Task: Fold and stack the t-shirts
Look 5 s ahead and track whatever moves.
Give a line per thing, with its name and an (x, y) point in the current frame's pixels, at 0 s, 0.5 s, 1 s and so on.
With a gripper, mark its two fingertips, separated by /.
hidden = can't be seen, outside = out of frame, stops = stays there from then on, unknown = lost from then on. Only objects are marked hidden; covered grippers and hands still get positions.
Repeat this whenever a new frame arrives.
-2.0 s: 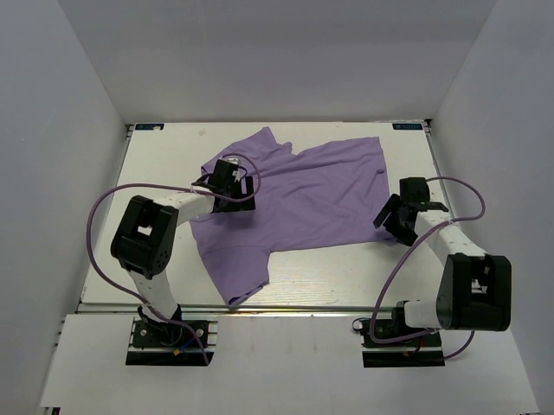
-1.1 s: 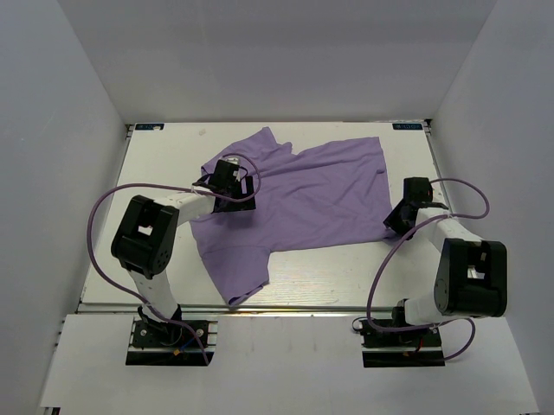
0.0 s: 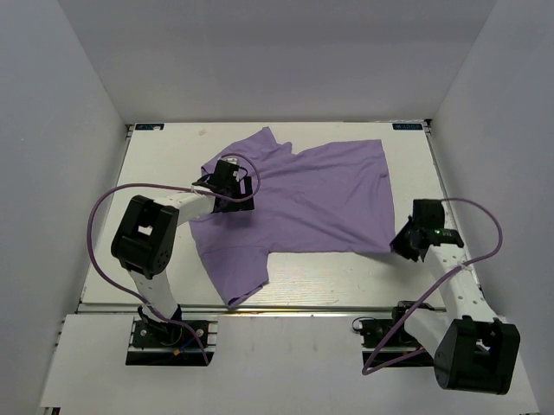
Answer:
purple t-shirt: (289, 208) (290, 212) (290, 212) (291, 204) (293, 191) (293, 191) (293, 191) (293, 191) (293, 191) (293, 195) (291, 203)
robot's left gripper: (225, 209)/(250, 206) (222, 205)/(247, 204) (229, 165)/(253, 164) (230, 150)/(252, 148) (235, 144)/(256, 142) (226, 160)/(249, 157) (198, 257)/(224, 248) (211, 274)/(214, 273) (220, 271)/(220, 271) (221, 284)/(221, 284) (217, 293)/(217, 293)
robot's right gripper: (394, 249)/(394, 249) (385, 219)/(407, 236) (365, 181)/(386, 192) (369, 174)/(390, 185) (375, 161)/(396, 169) (381, 156)/(405, 165) (382, 214)/(403, 229) (386, 226)/(408, 242) (384, 242)/(402, 256) (388, 249)/(388, 249) (386, 260)/(386, 260)

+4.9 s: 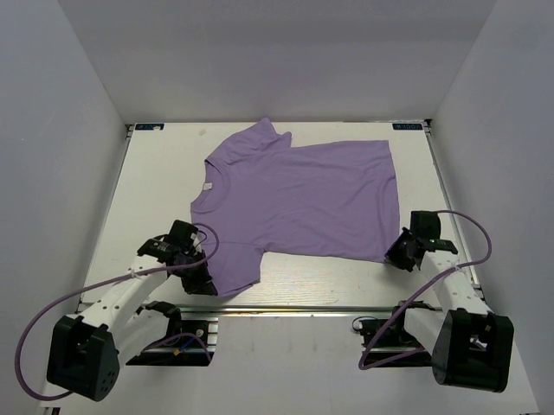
purple t-shirt: (291, 203) (292, 198) (294, 190) (295, 183) (296, 180) (296, 178) (296, 177) (296, 177) (296, 178) (293, 182) (292, 198)
robot's left gripper: (216, 293)/(216, 293) (235, 247)/(235, 247) (244, 190)/(244, 190) (238, 169)/(238, 169) (232, 151)/(232, 151) (238, 147)/(238, 147) (241, 143)/(241, 143) (224, 123)/(247, 126) (222, 178)/(245, 177) (210, 210)/(233, 206) (194, 259)/(219, 247)
robot's right gripper: (387, 260)/(387, 260) (387, 243)/(387, 243) (389, 219)/(389, 219) (392, 206)/(392, 206) (394, 201)/(394, 201) (392, 196)/(392, 196) (390, 195)/(391, 195) (379, 177)/(402, 184) (366, 199)/(387, 207) (367, 205)/(386, 218) (368, 237)/(387, 253)

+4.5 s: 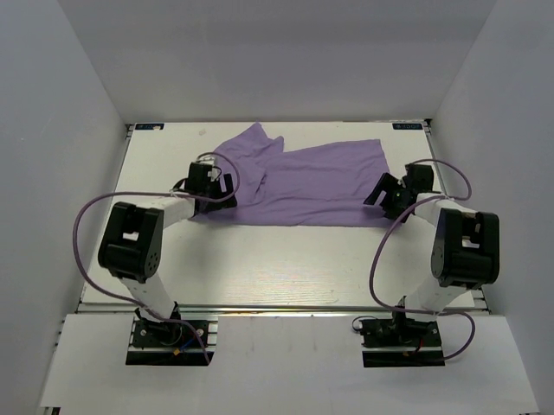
purple t-shirt: (293, 182) (292, 197) (291, 212) (290, 221) (290, 221) (290, 221) (290, 221) (290, 224) (291, 230) (292, 235) (292, 238)
robot's left gripper: (211, 207)/(235, 203) (195, 257)/(219, 246) (195, 207)/(220, 196) (222, 156)/(245, 157) (238, 156)/(258, 160) (251, 160)/(251, 160) (250, 161)/(250, 161) (242, 159)/(242, 159) (229, 195)/(229, 195) (222, 226)/(222, 226) (219, 251)/(222, 251)
robot's right gripper: (366, 204)/(386, 216) (368, 236)/(387, 251) (376, 214)/(398, 226) (378, 173)/(399, 185) (375, 172)/(396, 181) (365, 172)/(382, 176) (372, 171)/(372, 171) (372, 174)/(372, 174) (377, 185)/(377, 185) (387, 189)/(387, 189) (384, 228)/(401, 236)

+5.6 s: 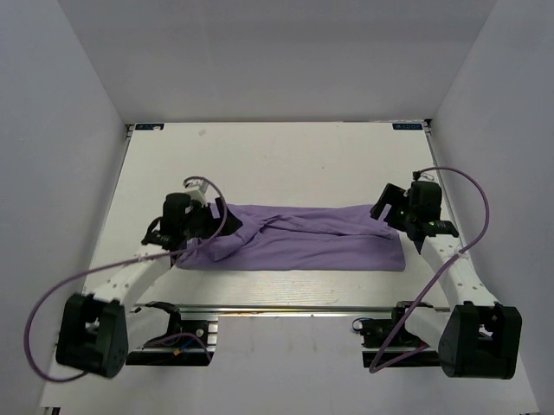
robot's left gripper: (220, 225)/(241, 223) (243, 226)/(261, 227) (262, 254)/(278, 261) (277, 258)/(296, 268) (238, 221)/(264, 224) (238, 237)/(263, 241) (251, 249)/(274, 253) (268, 255)/(288, 260) (252, 235)/(276, 240) (241, 251)/(266, 252) (223, 211)/(248, 209)
robot's right gripper: (373, 210)/(396, 220) (361, 210)/(384, 217) (360, 211)/(382, 217) (360, 212)/(382, 218) (359, 212)/(381, 218) (358, 212)/(381, 218) (358, 212)/(380, 218) (358, 212)/(380, 218) (356, 213)/(377, 222) (356, 216)/(376, 226) (355, 218)/(375, 230)

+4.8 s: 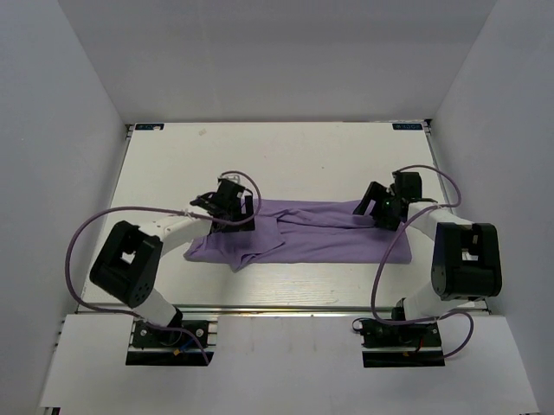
purple t-shirt: (298, 233) (299, 230) (295, 225) (291, 222) (291, 221) (291, 221) (291, 221) (299, 213) (301, 209) stops
robot's left gripper: (224, 228)/(250, 226) (230, 195)/(254, 194) (276, 145)/(296, 145) (295, 142)/(313, 142) (286, 116)/(307, 118) (194, 161)/(221, 151) (204, 223)/(230, 215) (217, 235)/(241, 231) (242, 250)/(264, 251) (251, 279)/(272, 287) (264, 282)/(280, 289)
robot's right gripper: (355, 212)/(376, 223) (350, 235)/(369, 247) (310, 260)/(328, 261) (274, 298)/(288, 286) (280, 260)/(302, 250) (275, 193)/(300, 189) (268, 176)/(290, 170) (288, 166)/(310, 164) (291, 165)/(313, 163) (329, 239)/(354, 239) (326, 281)/(350, 285)

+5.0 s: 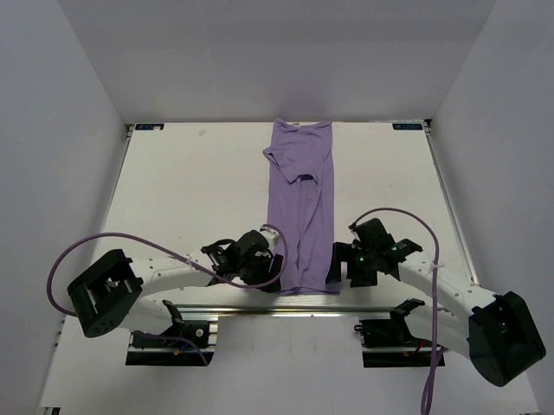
purple t-shirt: (301, 208) (301, 209) (301, 199) (300, 189) (300, 183) (300, 179) stops
robot's left gripper: (264, 282)/(280, 289) (271, 289)/(271, 289) (274, 280)/(274, 280) (274, 235)/(274, 235) (275, 195)/(275, 195) (273, 183)/(273, 183) (268, 179)/(274, 179) (250, 162)/(274, 160) (254, 196)/(276, 198) (281, 207)/(296, 216) (285, 220)/(301, 230)
robot's right gripper: (326, 281)/(350, 285) (334, 290)/(334, 290) (330, 271)/(330, 271) (332, 231)/(332, 231) (335, 200)/(335, 200) (334, 192)/(334, 192) (323, 184)/(330, 187) (311, 155)/(329, 164) (300, 192)/(319, 194) (294, 197)/(312, 199) (288, 178)/(306, 181)

